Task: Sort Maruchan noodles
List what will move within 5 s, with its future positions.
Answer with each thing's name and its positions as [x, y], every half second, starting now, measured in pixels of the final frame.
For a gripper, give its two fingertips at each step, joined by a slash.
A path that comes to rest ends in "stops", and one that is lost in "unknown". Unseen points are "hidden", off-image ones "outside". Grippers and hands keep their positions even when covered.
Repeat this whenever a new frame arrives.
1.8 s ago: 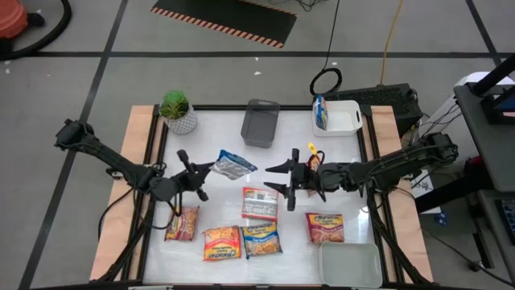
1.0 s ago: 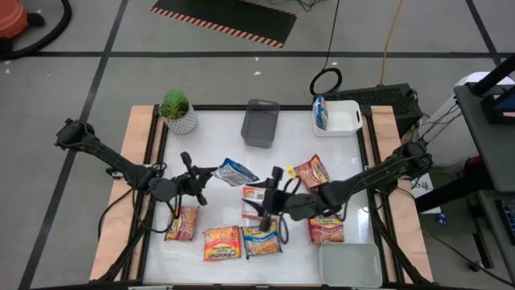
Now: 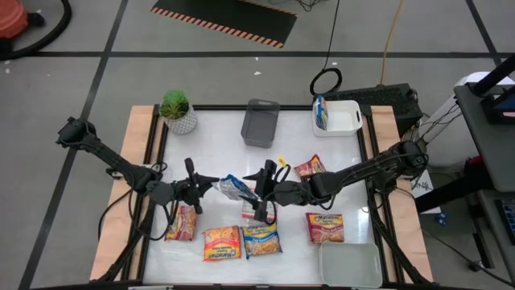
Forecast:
blue noodle packet: [234, 188] [234, 188] [234, 189] [234, 187] [256, 171] [291, 145] [312, 130] [330, 119] [344, 110] [338, 110] [330, 109]
robot's left gripper: [220, 180]/[220, 181] [220, 181]/[220, 181] [220, 181]/[220, 181] [218, 173]/[220, 182] [215, 167]/[220, 180] [216, 167]/[220, 180] [218, 167]/[222, 180] [219, 164]/[223, 177] [220, 162]/[224, 175] [221, 164]/[225, 177] [229, 173]/[232, 186]
robot's right gripper: [239, 195]/[243, 179] [232, 193]/[235, 180] [232, 192]/[234, 186] [234, 191]/[234, 185] [251, 180]/[253, 173] [293, 146]/[298, 141] [323, 127]/[328, 123] [340, 112]/[347, 111] [339, 112]/[345, 111] [332, 109]/[338, 109] [327, 108]/[333, 107]

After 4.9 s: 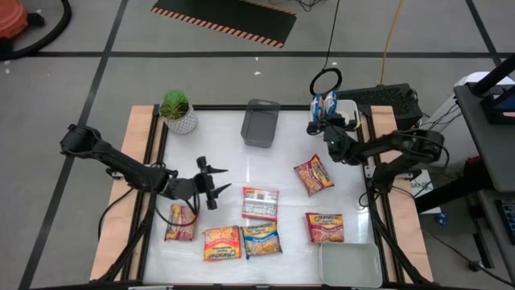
robot's right gripper: [327, 108]/[333, 108] [323, 109]/[332, 108] [318, 109]/[331, 107] [320, 105]/[333, 104] [315, 105]/[327, 103] [318, 105]/[324, 104] [316, 102]/[320, 101] [321, 91]/[323, 90] [319, 98]/[322, 97] [314, 102]/[329, 99] [320, 101]/[325, 100]

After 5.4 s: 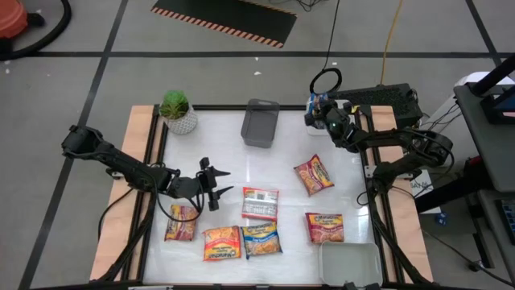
blue noodle packet: [323, 109] [329, 105] [328, 106] [329, 99] [331, 92] [332, 96] [326, 110] [323, 111] stops
robot's right gripper: [320, 97]/[320, 97] [334, 98]/[334, 98] [333, 99]/[333, 99] [328, 92]/[328, 92] [333, 83]/[333, 83] [336, 83]/[336, 83] [333, 84]/[337, 84] [319, 94]/[328, 92] [333, 100]/[340, 98] [336, 105]/[339, 105] [336, 114]/[339, 113]

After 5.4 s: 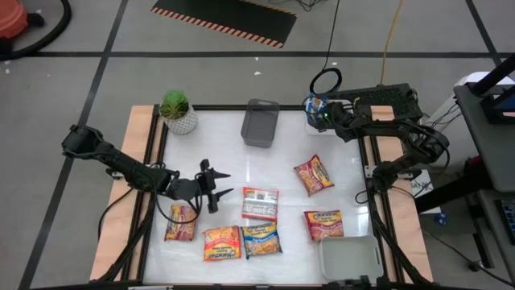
robot's left gripper: [231, 177]/[233, 189] [231, 176]/[233, 189] [231, 176]/[233, 189] [231, 176]/[233, 189] [233, 190]/[232, 203] [227, 201]/[226, 214] [222, 213]/[220, 226] [220, 216]/[217, 229] [215, 224]/[212, 237] [214, 228]/[211, 242] [211, 232]/[207, 246]
robot's right gripper: [336, 113]/[339, 112] [325, 115]/[328, 114] [342, 115]/[345, 114] [339, 111]/[342, 111] [300, 138]/[302, 136] [294, 166]/[296, 164] [277, 211]/[279, 208] [259, 241]/[260, 239] [268, 246]/[268, 246] [269, 244]/[270, 244] [275, 253]/[278, 248]

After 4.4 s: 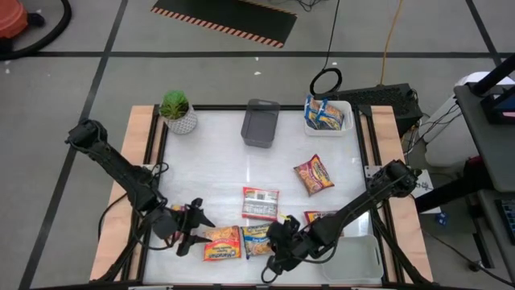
blue noodle packet: [262, 239] [262, 239] [262, 239] [262, 239] [262, 239] [262, 239] [262, 239] [262, 239] [266, 235] [271, 231] [275, 227]
robot's left gripper: [215, 228]/[212, 242] [212, 231]/[209, 245] [209, 234]/[206, 248] [207, 238]/[203, 251] [204, 245]/[202, 259] [200, 254]/[195, 268] [202, 252]/[197, 266] [212, 242]/[207, 255] [215, 228]/[211, 241] [217, 222]/[214, 235] [219, 223]/[216, 236]
robot's right gripper: [268, 244]/[268, 244] [275, 251]/[277, 247] [274, 255]/[280, 246] [276, 257]/[282, 249] [277, 261]/[282, 251] [280, 260]/[284, 250] [284, 258]/[285, 249] [278, 247]/[280, 239] [272, 240]/[272, 236] [273, 234]/[273, 234] [282, 231]/[282, 231]

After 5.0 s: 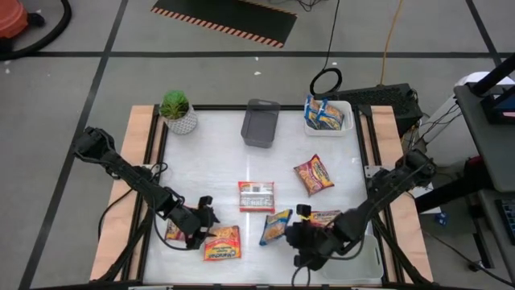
blue noodle packet: [275, 227] [266, 226] [263, 235] [264, 241] [266, 246] [266, 252] [261, 250] [261, 251] [258, 254] stops
robot's left gripper: [219, 223]/[216, 236] [232, 218]/[229, 232] [235, 218]/[232, 232] [236, 228]/[230, 245] [239, 222]/[231, 245] [239, 229]/[228, 252] [239, 230]/[226, 253] [249, 231]/[237, 252] [263, 253]/[247, 272] [265, 256]/[249, 276] [261, 261]/[252, 272]
robot's right gripper: [282, 231]/[282, 231] [276, 227]/[276, 227] [272, 244]/[272, 244] [281, 237]/[281, 237] [281, 236]/[281, 236] [275, 249]/[275, 249] [268, 246]/[268, 246] [268, 246]/[268, 246] [265, 249]/[265, 249] stops

